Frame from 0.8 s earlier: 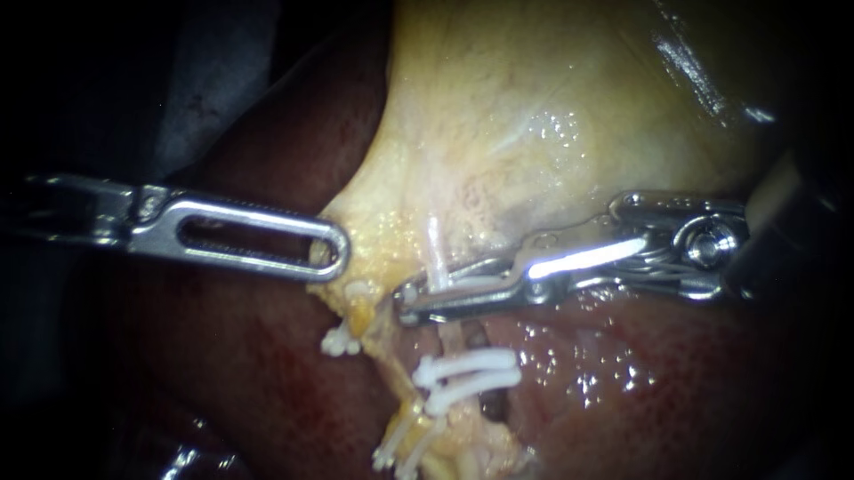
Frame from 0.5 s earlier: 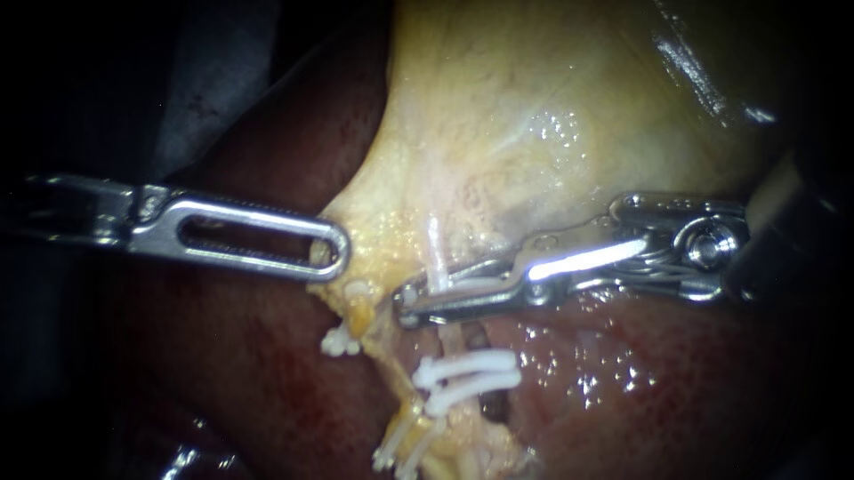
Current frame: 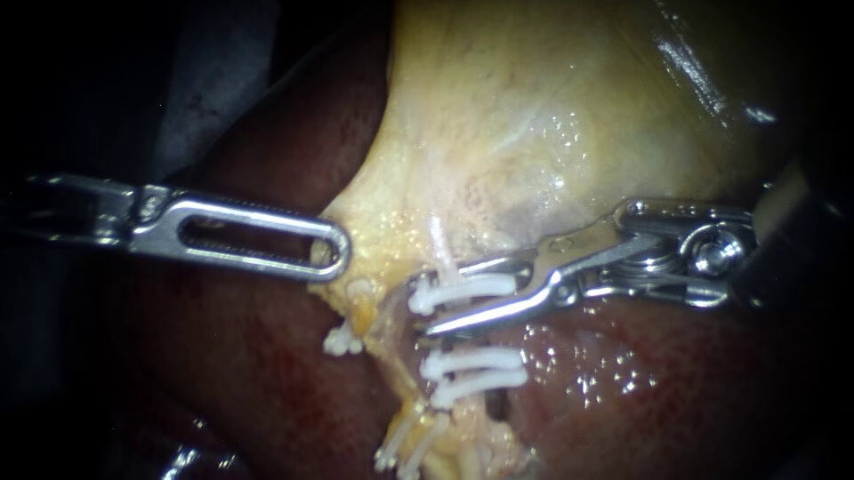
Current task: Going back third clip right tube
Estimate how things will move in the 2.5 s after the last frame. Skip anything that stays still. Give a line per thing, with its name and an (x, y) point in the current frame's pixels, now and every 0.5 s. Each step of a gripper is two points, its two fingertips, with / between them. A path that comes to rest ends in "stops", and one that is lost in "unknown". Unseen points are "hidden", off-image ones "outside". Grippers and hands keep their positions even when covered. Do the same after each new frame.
white surgical clip: (462, 291) (462, 292) (462, 293) (469, 292) (484, 291) (502, 292)
yellowish gallbladder: (540, 145) (542, 146) (544, 148) (548, 148) (557, 148) (568, 147)
left gripper: (350, 248)/(347, 259) (352, 252)/(349, 262) (354, 256)/(351, 265) (366, 261)/(364, 271) (392, 269)/(389, 279) (435, 279)/(431, 289)
right gripper: (415, 273)/(416, 333) (461, 245)/(470, 310) (506, 217)/(523, 287) (540, 196)/(559, 275) (560, 185)/(578, 274) (560, 189)/(579, 283)

